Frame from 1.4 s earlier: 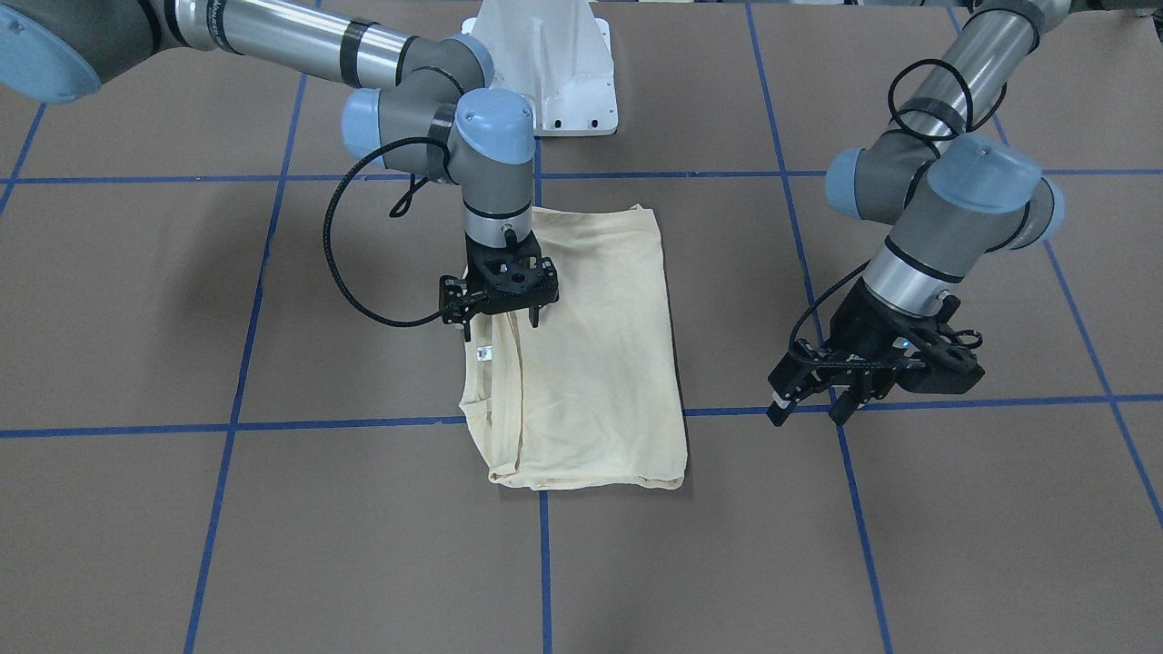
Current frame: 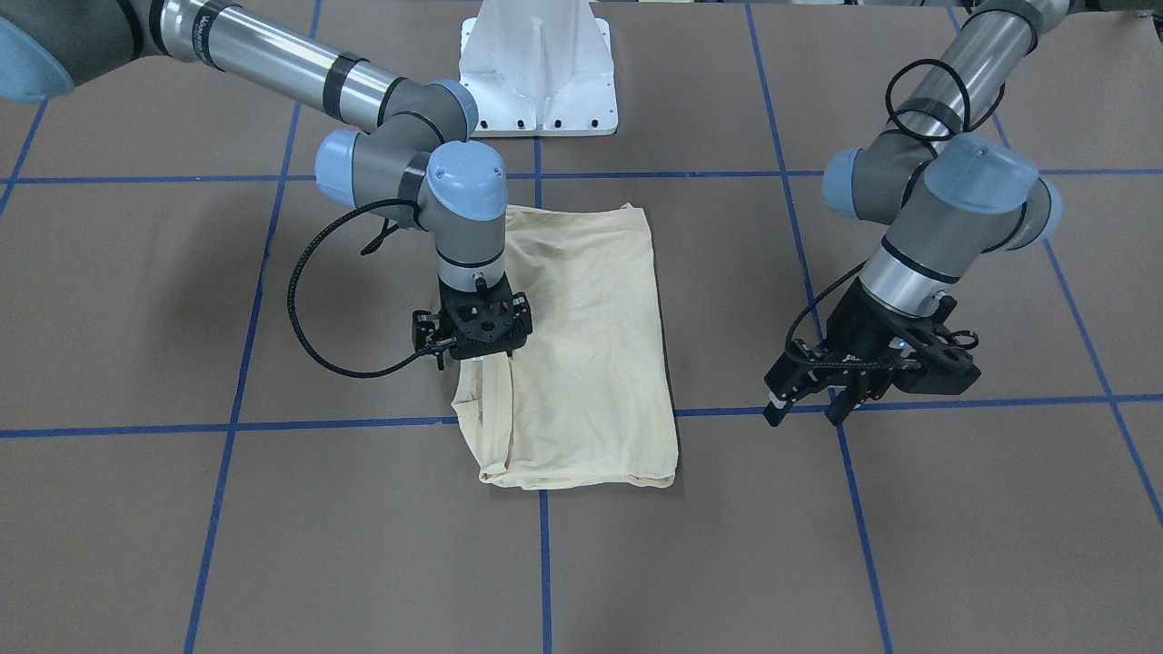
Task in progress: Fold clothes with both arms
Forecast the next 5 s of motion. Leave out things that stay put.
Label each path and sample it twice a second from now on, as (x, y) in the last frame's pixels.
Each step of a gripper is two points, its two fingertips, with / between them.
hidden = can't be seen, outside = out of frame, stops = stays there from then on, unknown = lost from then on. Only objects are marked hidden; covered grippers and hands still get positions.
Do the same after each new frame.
robot's left gripper: (828, 423)/(770, 423) (825, 424)/(768, 424) (824, 425)/(767, 425) (821, 424)/(764, 424) (820, 424)/(763, 423) (822, 424)/(765, 423) (822, 424)/(765, 424) (822, 424)/(764, 424) (815, 423)/(757, 421) (732, 359)/(678, 352) (664, 286)/(623, 279)
robot's right gripper: (505, 353)/(444, 366) (495, 360)/(432, 373) (471, 360)/(407, 371) (444, 358)/(378, 371) (480, 386)/(412, 401) (505, 426)/(437, 440) (492, 436)/(425, 449) (437, 462)/(366, 475) (419, 453)/(344, 469) (431, 375)/(360, 383) (464, 295)/(402, 297)

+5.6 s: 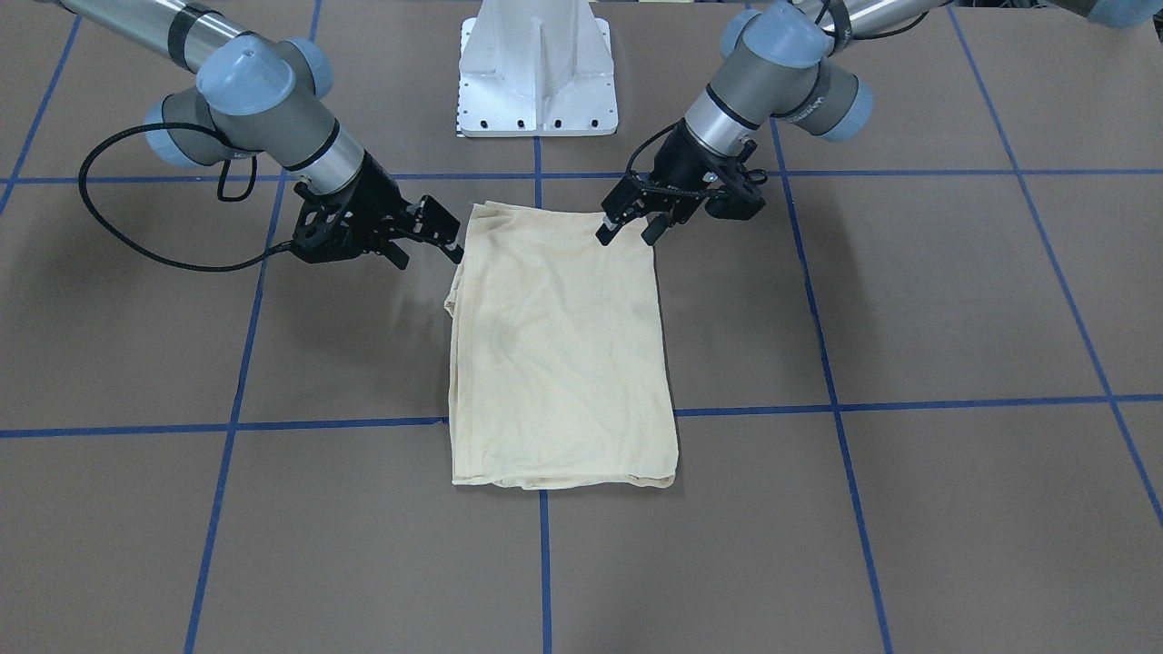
robot's left gripper: (644, 245)/(602, 244) (652, 242)/(610, 243) (662, 239)/(620, 242) (654, 230)/(613, 232) (648, 229)/(613, 232) (642, 229)/(612, 231) (643, 229)/(615, 232) (628, 230)/(625, 230) stops
robot's right gripper: (460, 261)/(409, 267) (466, 256)/(416, 262) (468, 256)/(418, 261) (469, 254)/(419, 259) (470, 252)/(420, 258) (470, 252)/(420, 258) (470, 253)/(420, 258) (473, 251)/(424, 255) (494, 254)/(446, 247) (518, 248)/(470, 231) (514, 237)/(468, 218)

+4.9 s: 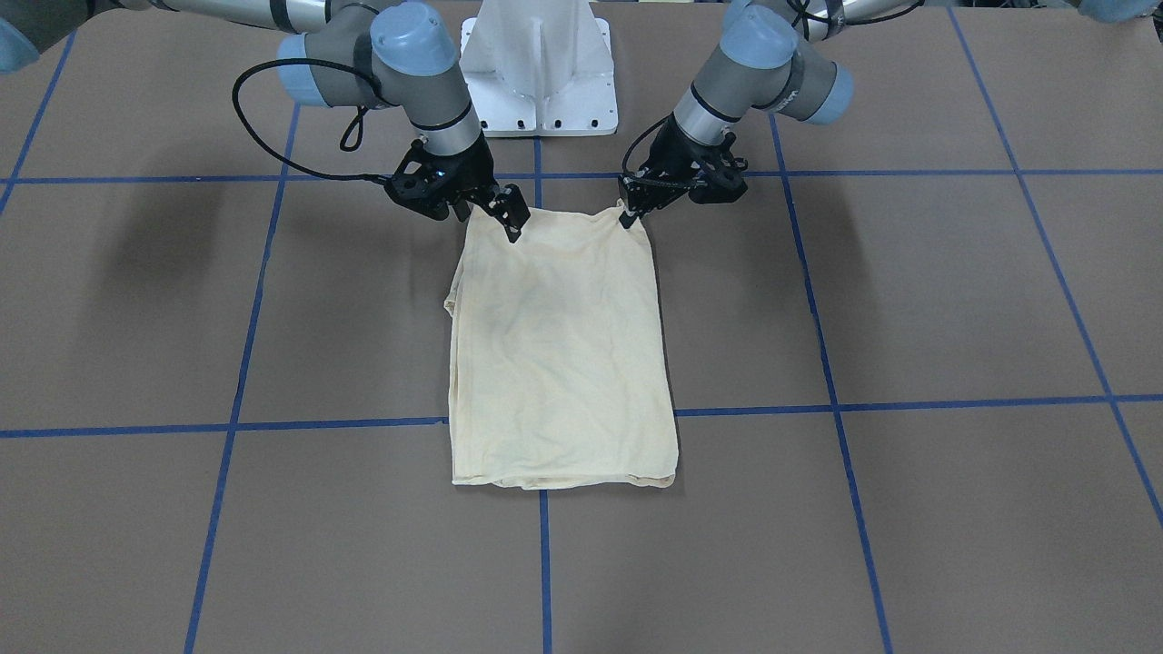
cream folded shirt: (560, 351) (560, 351) (560, 351) (560, 351) (560, 351) (560, 351) (560, 350) (560, 345) (558, 330) (555, 305) (555, 306)
robot's left gripper: (625, 227)/(623, 227) (626, 227)/(624, 227) (627, 228)/(625, 228) (627, 227)/(625, 227) (625, 225)/(623, 225) (626, 222)/(624, 222) (625, 217)/(623, 218) (622, 216)/(620, 216) (618, 210)/(616, 211) (599, 175)/(597, 175) (593, 162)/(590, 162)
robot's right gripper: (514, 240)/(468, 221) (512, 233)/(466, 213) (516, 225)/(470, 206) (515, 228)/(471, 210) (509, 231)/(472, 215) (507, 230)/(477, 218) (496, 225)/(495, 224) (497, 220)/(496, 219) (485, 197)/(483, 197) (475, 182)/(473, 181) (473, 185)/(471, 184)

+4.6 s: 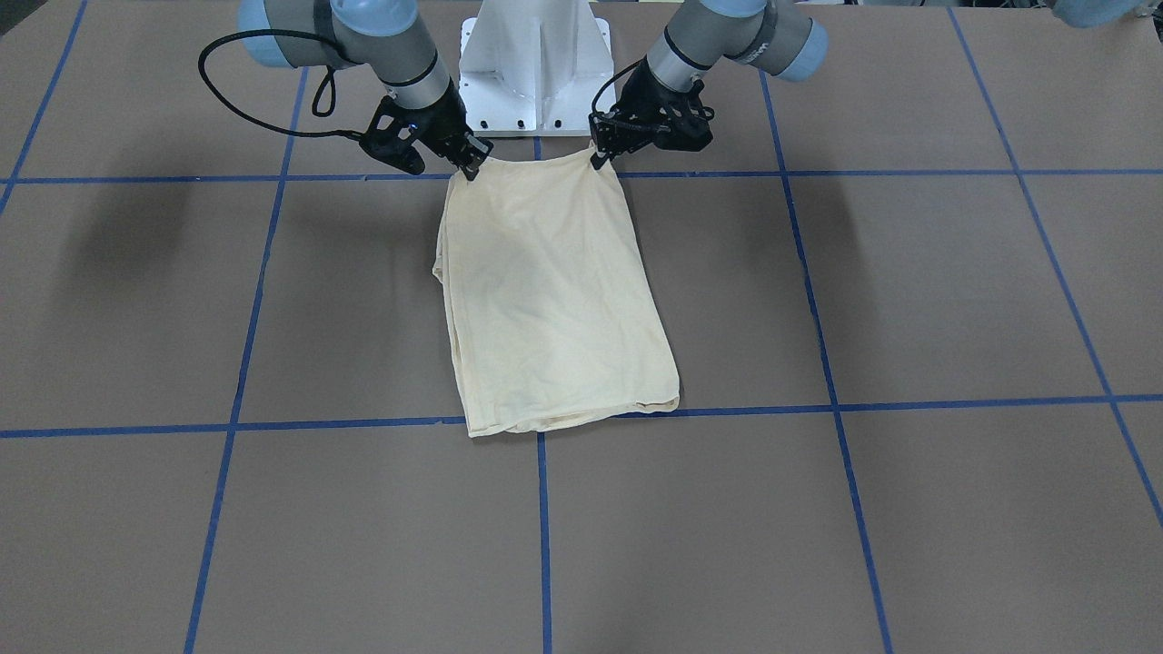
cream folded shirt: (554, 300) (555, 308) (556, 316) (561, 331) (568, 350) stops
robot's left gripper: (596, 169)/(594, 169) (594, 165)/(592, 165) (610, 191)/(608, 191) (628, 253)/(626, 253) (663, 322)/(660, 322) (664, 344)/(662, 344) (653, 355)/(651, 356) (657, 356)/(653, 356) (671, 354)/(644, 358) (707, 359)/(652, 369) (751, 363)/(695, 371)
robot's right gripper: (473, 178)/(472, 178) (470, 192)/(468, 191) (451, 237)/(449, 237) (459, 298)/(457, 298) (478, 357)/(477, 356) (473, 391)/(471, 390) (482, 392)/(481, 391) (492, 390)/(490, 389) (501, 398)/(480, 387) (516, 403)/(465, 377) (549, 378)/(488, 368)

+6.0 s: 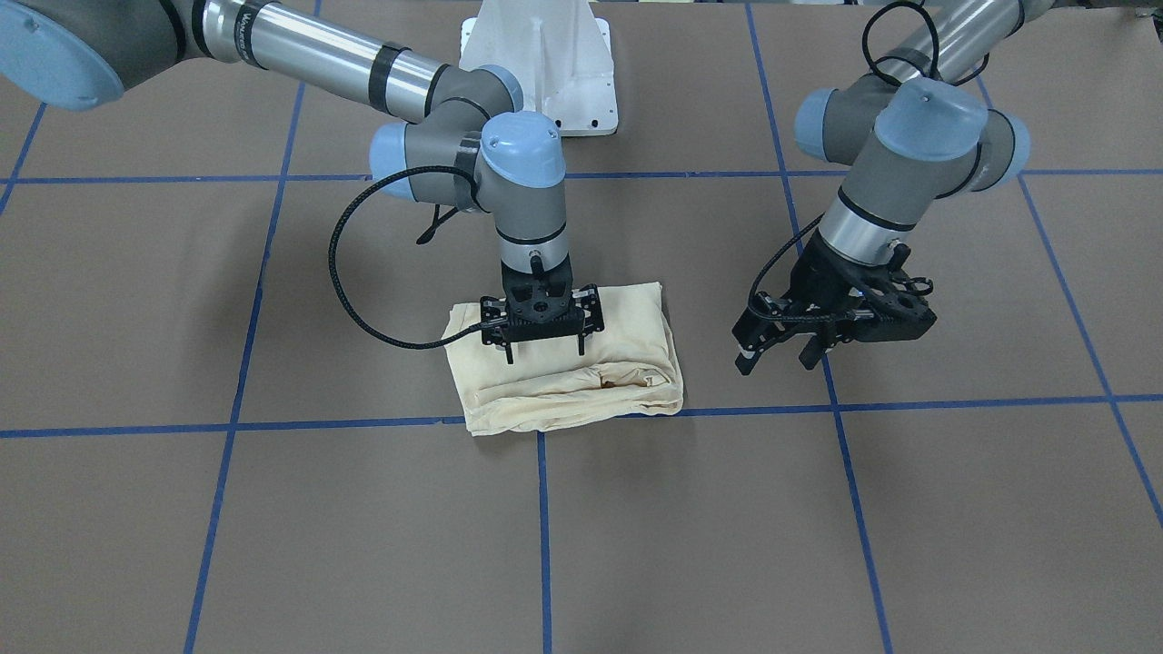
robot's left gripper: (801, 368)/(742, 371) (820, 372)/(761, 376) (826, 374)/(766, 379) (840, 377)/(780, 382) (863, 385)/(800, 388) (864, 386)/(801, 388) (864, 386)/(801, 388) (864, 385)/(802, 388) (865, 386)/(802, 389) (926, 390)/(858, 384) (1067, 397)/(993, 391)
robot's right gripper: (578, 353)/(514, 361) (590, 377)/(526, 386) (594, 426)/(527, 434) (600, 462)/(528, 471) (599, 440)/(525, 450) (582, 389)/(515, 396) (574, 385)/(509, 393) (583, 423)/(517, 433) (576, 448)/(507, 457) (520, 459)/(441, 465) (326, 449)/(238, 454)

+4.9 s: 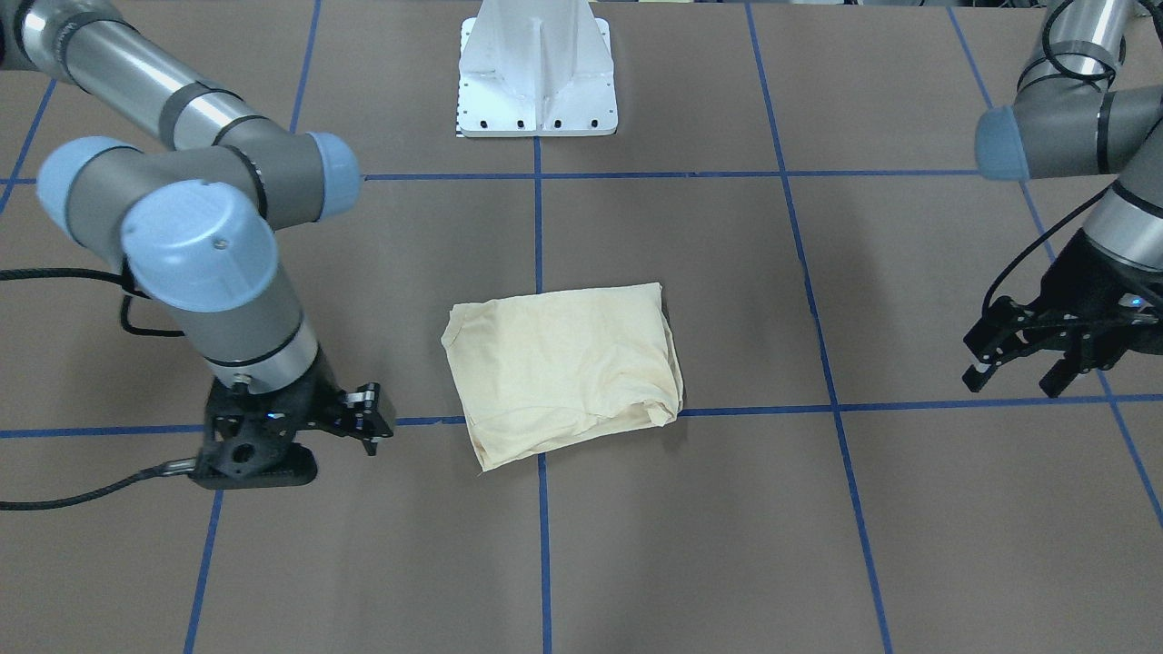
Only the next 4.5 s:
robot's left gripper: (1040, 394)/(967, 388) (1128, 395)/(1053, 392) outside/(1105, 379) outside outside outside outside outside stops
robot's right gripper: (376, 450)/(290, 454) (220, 457)/(127, 461) (84, 479)/outside outside outside outside stops

